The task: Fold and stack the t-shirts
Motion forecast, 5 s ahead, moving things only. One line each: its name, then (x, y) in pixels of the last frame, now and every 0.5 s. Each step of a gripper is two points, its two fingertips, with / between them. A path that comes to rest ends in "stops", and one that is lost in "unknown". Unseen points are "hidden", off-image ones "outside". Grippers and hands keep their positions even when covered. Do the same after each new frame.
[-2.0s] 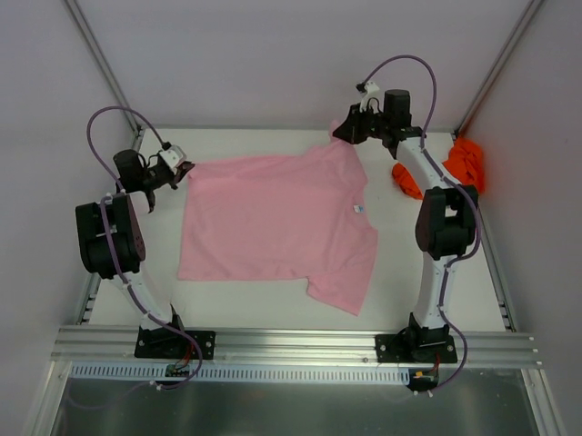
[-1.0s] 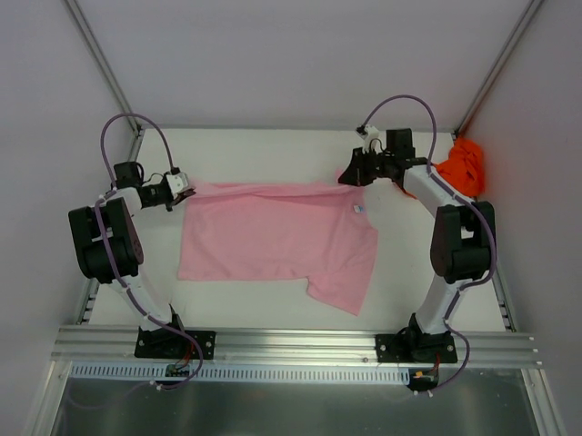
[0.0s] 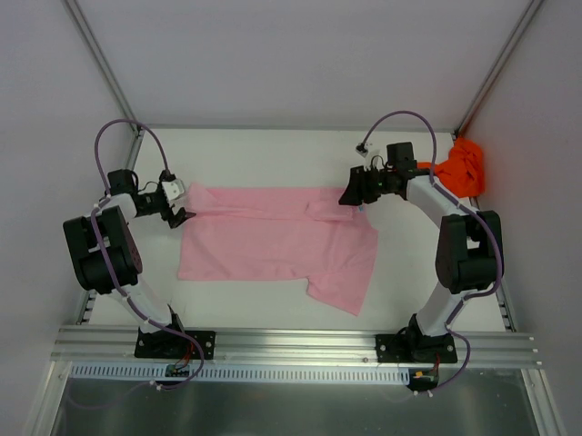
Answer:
robot's left gripper: (185, 188)/(195, 212) (171, 170)/(191, 190) (154, 198)/(177, 184) (145, 196)/(170, 180) (143, 198)/(169, 184) (142, 197)/(168, 183) (143, 197)/(169, 183) (145, 197)/(172, 183) (154, 208)/(177, 191) (183, 202)/(192, 198) (186, 194)/(190, 193)
robot's right gripper: (339, 202)/(348, 199) (339, 173)/(360, 168) (346, 186)/(367, 186) (323, 204)/(342, 200) (331, 209)/(343, 206) (338, 212)/(338, 212) (332, 228)/(333, 227) (322, 232)/(339, 224) (337, 200)/(360, 199) (344, 195)/(364, 195) (346, 196)/(357, 196)

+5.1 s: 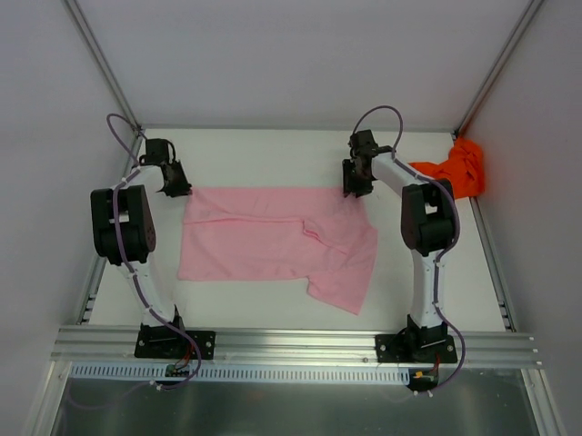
pink t-shirt: (284, 238) (286, 229) (284, 209) stops
robot's left gripper: (188, 193)/(190, 192) (190, 187)/(191, 186) (194, 155)/(195, 154) (179, 155)/(204, 146) (170, 160)/(197, 148) (182, 178)/(198, 169) (182, 177)/(195, 169) (183, 177)/(195, 170) (184, 182)/(195, 177) (188, 181)/(194, 179) (192, 182)/(192, 181)
robot's right gripper: (347, 195)/(356, 195) (350, 184)/(353, 184) (350, 167)/(353, 167) (337, 143)/(363, 145) (355, 152)/(385, 153) (356, 190)/(384, 193) stops

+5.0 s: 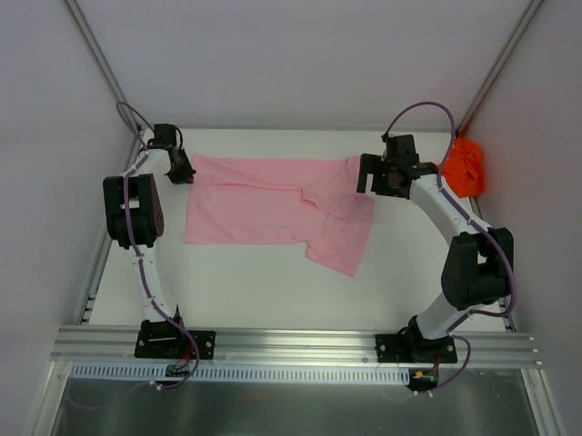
robot's left gripper: (192, 182)/(192, 181) (191, 181)/(192, 181) (190, 180)/(190, 180) (190, 189)/(191, 189) (173, 186)/(199, 174) (166, 218)/(193, 205) (180, 249)/(195, 240) (185, 242)/(189, 239) stops
robot's right gripper: (359, 189)/(388, 192) (359, 190)/(388, 193) (359, 193)/(387, 197) (359, 195)/(387, 199) (360, 205)/(388, 208) (363, 254)/(391, 260) (360, 252)/(386, 261) (358, 253)/(384, 263) (353, 250)/(374, 258) (347, 265)/(365, 269) (352, 270)/(359, 271)

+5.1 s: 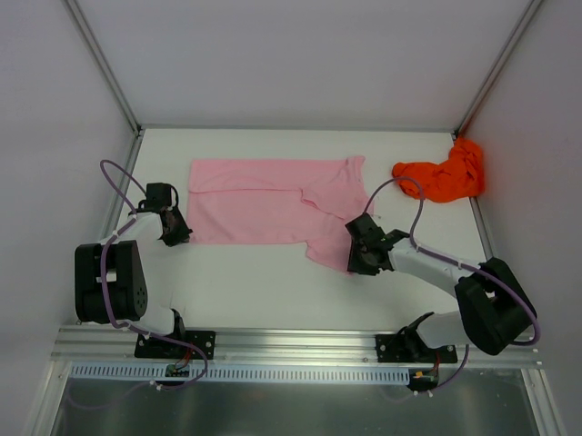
pink t-shirt: (284, 205) (284, 206) (283, 206) (282, 205) (282, 205) (282, 204) (280, 198) (278, 193) (277, 189) (276, 185) (275, 184)
robot's left gripper: (186, 240)/(187, 239) (187, 240)/(188, 239) (186, 234)/(186, 234) (172, 239)/(192, 228) (181, 242)/(191, 237) (185, 238)/(186, 238) (182, 208)/(183, 208) (186, 195)/(186, 195) (188, 185)/(188, 184) (187, 168)/(187, 168) (185, 166)/(191, 163)
robot's right gripper: (350, 270)/(358, 272) (351, 273)/(351, 273) (349, 259)/(349, 259) (350, 243)/(350, 243) (351, 246)/(351, 246) (356, 242)/(356, 242) (358, 206)/(358, 206) (346, 168)/(346, 168) (348, 169)/(348, 169) (353, 160)/(353, 160) (347, 162)/(348, 162)

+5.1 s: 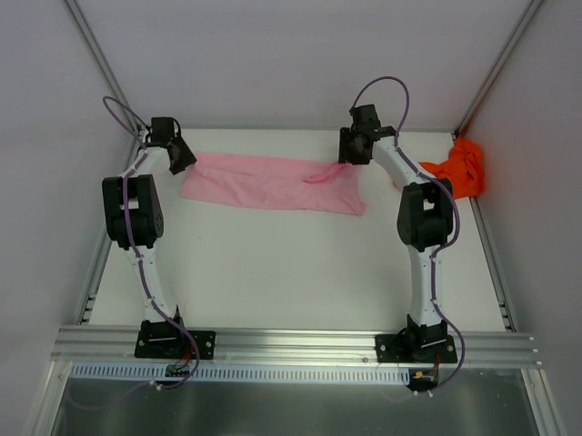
pink t-shirt: (275, 183) (275, 183) (275, 183) (275, 183) (274, 184) (273, 189) (276, 204) (286, 219) (286, 219) (281, 224) (272, 230)
robot's left gripper: (184, 168)/(193, 162) (177, 178)/(200, 164) (188, 187)/(213, 176) (230, 147)/(249, 163) (221, 176)/(235, 196) (214, 187)/(234, 204) (220, 235)/(249, 240) (260, 257)/(291, 256) (252, 232)/(285, 234) (216, 234)/(249, 235) (208, 244)/(241, 242)
robot's right gripper: (340, 162)/(353, 163) (328, 142)/(353, 143) (339, 192)/(362, 195) (333, 195)/(359, 198) (333, 190)/(360, 195) (334, 186)/(360, 191) (338, 198)/(364, 205) (336, 204)/(362, 212) (321, 178)/(346, 184) (300, 175)/(326, 179) (269, 185)/(294, 183)

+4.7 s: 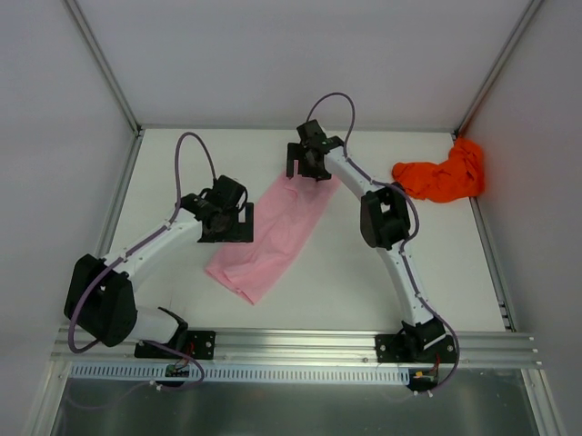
pink t-shirt: (278, 227) (268, 231) (264, 233) (270, 230) (283, 223) (294, 216) (294, 216) (295, 216) (295, 216) (295, 219) (295, 224)
robot's left gripper: (214, 240)/(247, 239) (213, 244)/(245, 242) (237, 252)/(267, 261) (229, 268)/(260, 274) (262, 261)/(293, 263) (287, 249)/(318, 248) (255, 265)/(287, 263) (267, 266)/(289, 269) (267, 262)/(288, 265) (271, 266)/(289, 267) (279, 285)/(296, 285)
robot's right gripper: (291, 178)/(317, 180) (266, 188)/(291, 185) (320, 122)/(353, 119) (358, 190)/(391, 190) (371, 183)/(404, 188) (361, 182)/(391, 187) (346, 207)/(372, 212) (325, 275)/(349, 279) (315, 280)/(331, 283) (317, 291)/(318, 291) (320, 299)/(321, 299)

